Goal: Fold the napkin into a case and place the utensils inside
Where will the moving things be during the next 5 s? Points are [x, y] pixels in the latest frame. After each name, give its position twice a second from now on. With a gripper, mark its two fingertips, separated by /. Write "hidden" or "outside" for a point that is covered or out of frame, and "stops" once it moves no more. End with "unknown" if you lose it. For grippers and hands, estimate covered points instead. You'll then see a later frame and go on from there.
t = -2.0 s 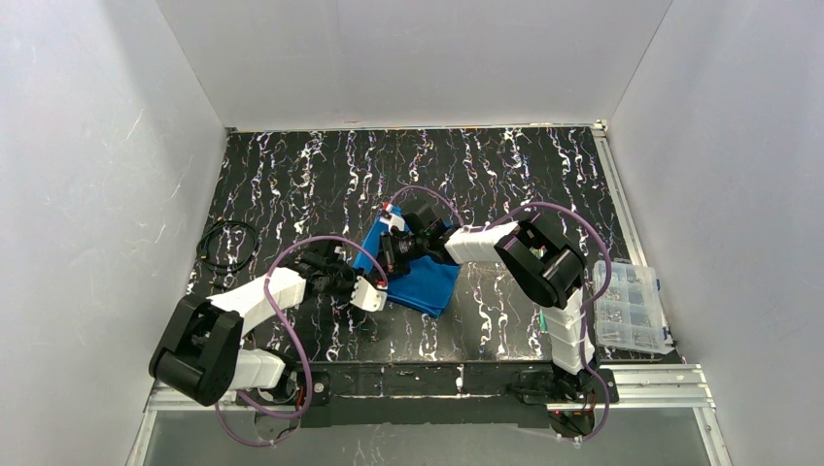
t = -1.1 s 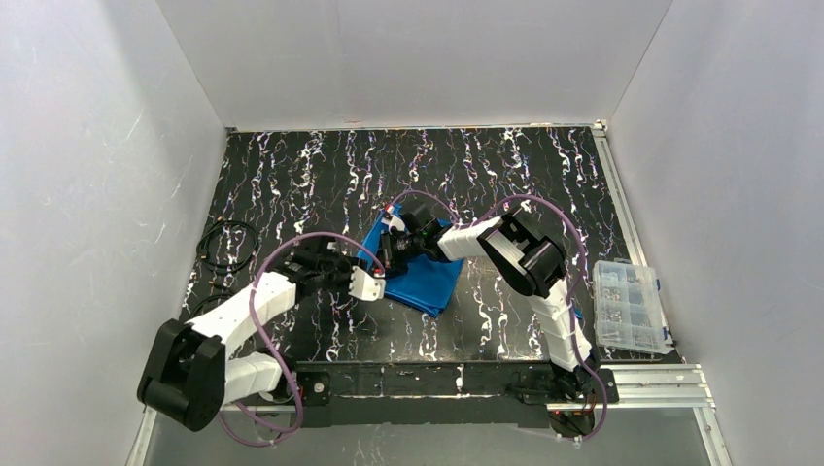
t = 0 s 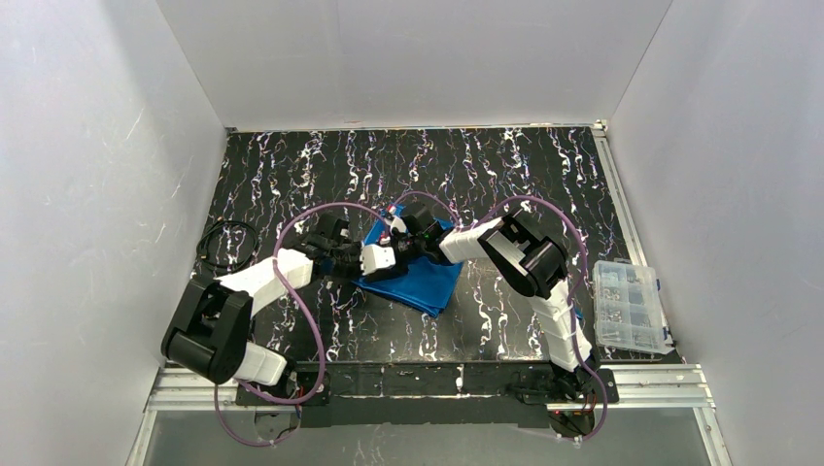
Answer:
left gripper: [368, 277]/[371, 269] [367, 279]/[369, 272] [367, 279]/[369, 272] [363, 277]/[368, 268] [344, 263]/[360, 251] [324, 251]/[347, 239] [333, 271]/[346, 255] [348, 284]/[357, 270] [355, 286]/[363, 274] stops
right gripper: [384, 275]/[391, 277] [388, 273]/[395, 275] [401, 267]/[406, 271] [423, 256]/[430, 261] [416, 255]/[429, 260] [411, 302]/[428, 313] [408, 315]/[426, 327] [412, 310]/[428, 321] [416, 306]/[429, 316] stops

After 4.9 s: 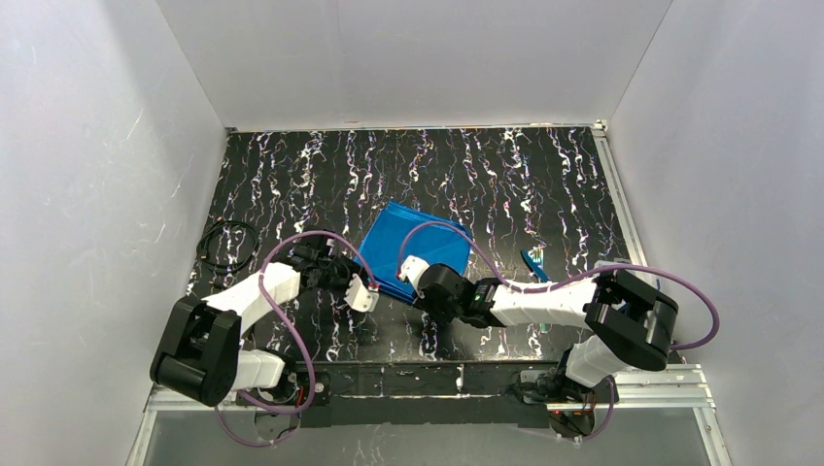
blue cloth napkin: [411, 257] [411, 257] [411, 257] [412, 256] [416, 253] [416, 254] [402, 296] [387, 342] [395, 342] [403, 342] [404, 323]
left gripper: [357, 284]/[362, 275] [360, 283]/[364, 275] [360, 283]/[364, 277] [364, 282]/[368, 275] [367, 280]/[371, 273] [368, 278]/[372, 272] [350, 304]/[355, 298] [330, 332]/[336, 328] [332, 331]/[338, 327] [334, 330]/[339, 326] [352, 279]/[358, 276]
right gripper: [417, 304]/[427, 312] [418, 304]/[427, 310] [418, 303]/[427, 309] [419, 301]/[428, 308] [426, 301]/[434, 307] [428, 297]/[436, 301] [431, 314]/[438, 317] [434, 332]/[440, 334] [442, 319]/[448, 323] [451, 307]/[456, 311] [444, 276]/[449, 279]

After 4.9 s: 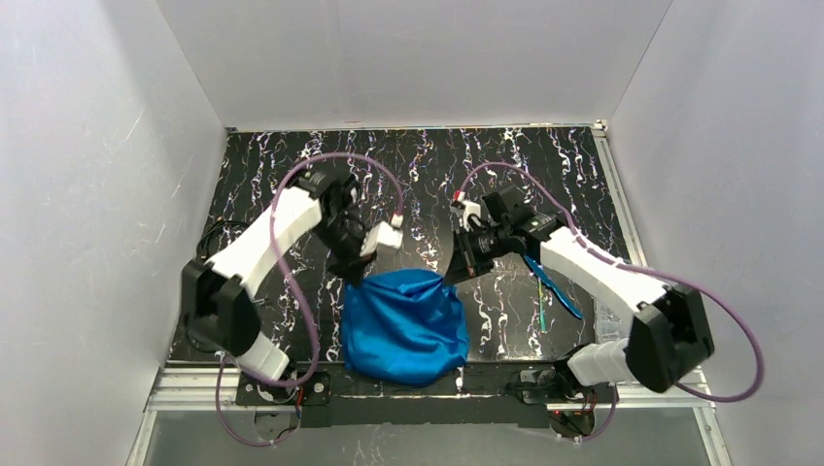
blue cloth napkin: [404, 327] [400, 298] [402, 277] stops
left gripper: [350, 283]/[357, 281] [362, 250]/[367, 247] [362, 233]/[367, 231] [362, 229]/[373, 227] [358, 235]/[369, 230] [355, 239]/[364, 233] [355, 239]/[364, 233] [355, 239]/[363, 233] [355, 239]/[363, 233] [355, 237]/[363, 232] [401, 233]/[410, 235]
right gripper: [444, 279]/[449, 282] [444, 253]/[449, 255] [439, 233]/[447, 236] [439, 212]/[451, 214] [438, 224]/[451, 228] [438, 235]/[451, 239] [439, 235]/[451, 239] [441, 235]/[452, 238] [441, 235]/[451, 238] [440, 234]/[448, 237] [437, 232]/[445, 234]

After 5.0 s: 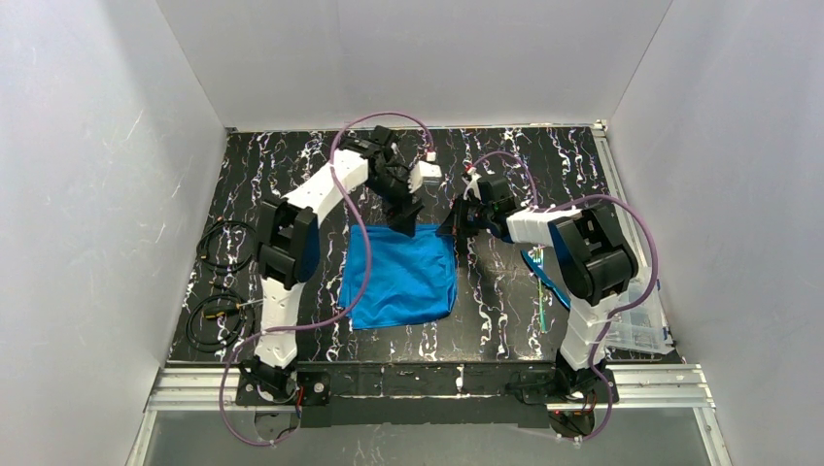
left gripper: [404, 233]/[413, 236] [418, 233]/[427, 236] [425, 237]/[434, 239] [427, 234]/[434, 236] [429, 233]/[435, 234] [429, 231]/[435, 232] [432, 226]/[438, 228] [434, 225]/[441, 226] [435, 228]/[443, 230] [430, 228]/[440, 231] [410, 226]/[422, 229]
right gripper: [436, 232]/[444, 234] [434, 229]/[442, 233] [439, 230]/[447, 234] [455, 234]/[468, 242] [462, 272]/[474, 281] [455, 285]/[465, 291] [459, 293]/[466, 297] [460, 289]/[467, 294] [463, 264]/[472, 270] [459, 240]/[469, 246] [454, 221]/[464, 226]

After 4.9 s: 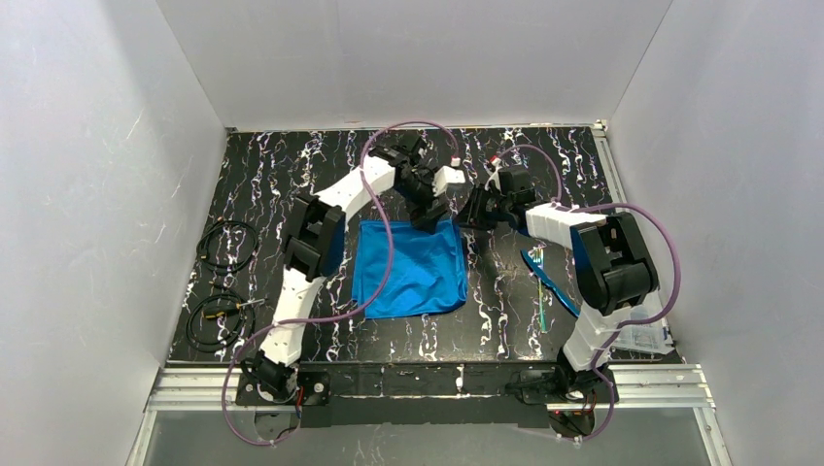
left gripper: [421, 228]/[434, 232] [362, 216]/[374, 219] [361, 227]/[370, 230] [359, 230]/[367, 233] [358, 232]/[365, 234] [358, 231]/[364, 232] [358, 227]/[363, 228] [359, 223]/[365, 225] [346, 212]/[359, 218] [338, 291]/[362, 285] [344, 302]/[369, 297]
right gripper: [456, 221]/[466, 227] [446, 220]/[456, 225] [447, 222]/[456, 226] [448, 223]/[456, 227] [448, 223]/[456, 227] [448, 223]/[456, 227] [448, 224]/[456, 228] [449, 224]/[457, 228] [442, 230]/[451, 236] [441, 261]/[456, 278] [445, 275]/[467, 294]

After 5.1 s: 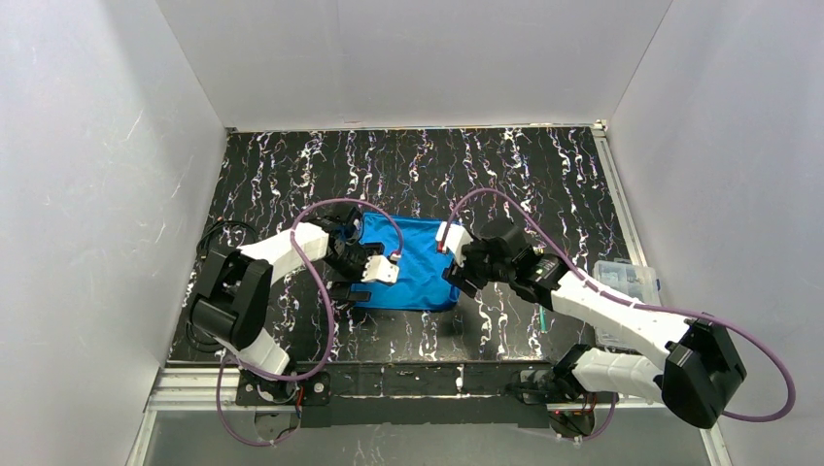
left gripper: [345, 301]/[369, 297] [352, 286]/[366, 282] [355, 276]/[363, 274] [354, 277]/[362, 275] [347, 286]/[355, 283] [342, 285]/[351, 281] [356, 289]/[370, 275] [370, 294]/[389, 269] [383, 300]/[405, 273] [374, 307]/[405, 289] [361, 310]/[397, 298]
right gripper: [445, 277]/[469, 296] [440, 298]/[456, 312] [435, 307]/[446, 317] [433, 303]/[441, 310] [432, 300]/[440, 305] [436, 295]/[444, 297] [435, 287]/[442, 289] [433, 279]/[440, 281] stops

